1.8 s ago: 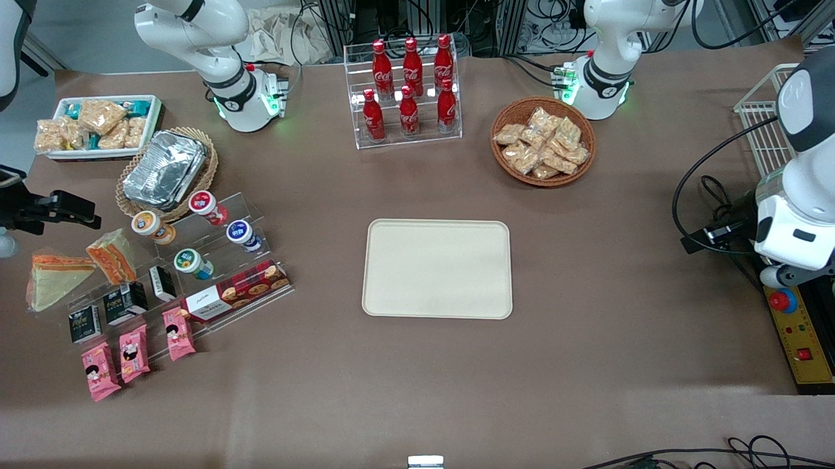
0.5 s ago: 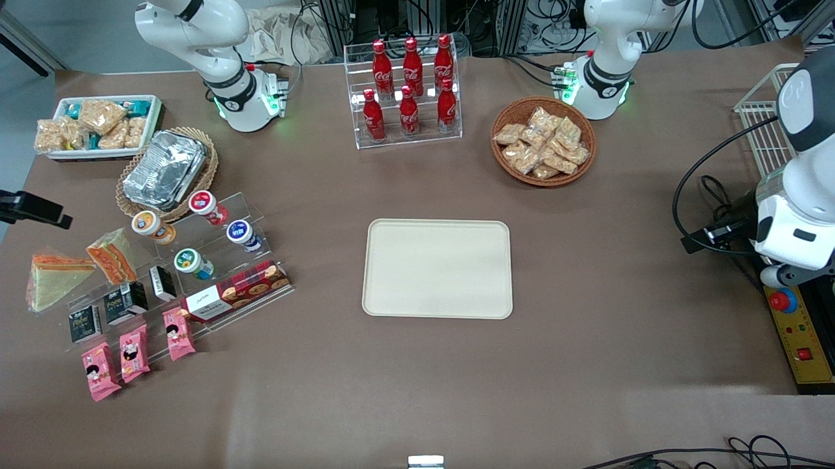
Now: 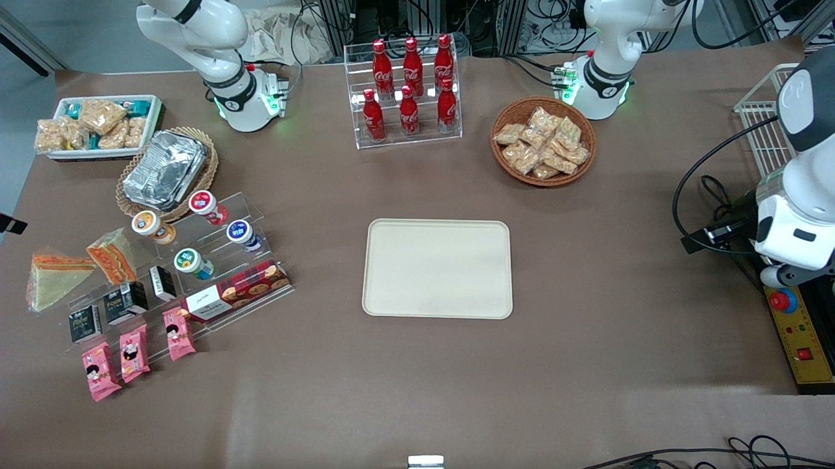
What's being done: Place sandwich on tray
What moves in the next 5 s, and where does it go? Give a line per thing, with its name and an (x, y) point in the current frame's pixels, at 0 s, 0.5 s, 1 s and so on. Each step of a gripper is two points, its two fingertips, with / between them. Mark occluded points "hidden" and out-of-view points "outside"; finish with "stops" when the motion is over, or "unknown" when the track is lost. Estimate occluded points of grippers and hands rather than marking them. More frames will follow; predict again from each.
wrapped triangular sandwich: (56, 279) (56, 279) (56, 279) (56, 279) (56, 279) (56, 279) (50, 280) (46, 286) (89, 291) (194, 285) (306, 283)
gripper: outside/(23, 229) outside/(8, 250) (7, 243)/(30, 270) (27, 250)/(48, 276) (35, 254)/(55, 280) (42, 260)/(60, 285) (41, 269)/(50, 279) (22, 277)/(30, 282) (66, 277)/(73, 279) (188, 267)/(196, 267) (293, 263)/(302, 259)

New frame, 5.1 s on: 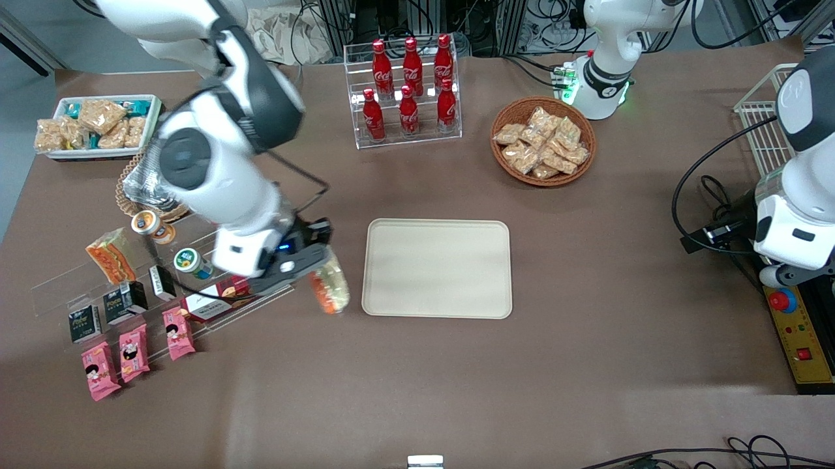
wrapped triangular sandwich: (329, 283) (378, 274) (395, 281) (413, 288) (425, 293) stops
gripper: (312, 261)/(320, 257) (350, 255)/(356, 249) (362, 274)/(365, 267) (387, 293)/(389, 286) (411, 289)/(413, 283) (410, 293)/(412, 283) (406, 304)/(416, 274) (382, 315)/(404, 283) (307, 312)/(342, 283) (196, 309)/(239, 286) (118, 267)/(165, 252)

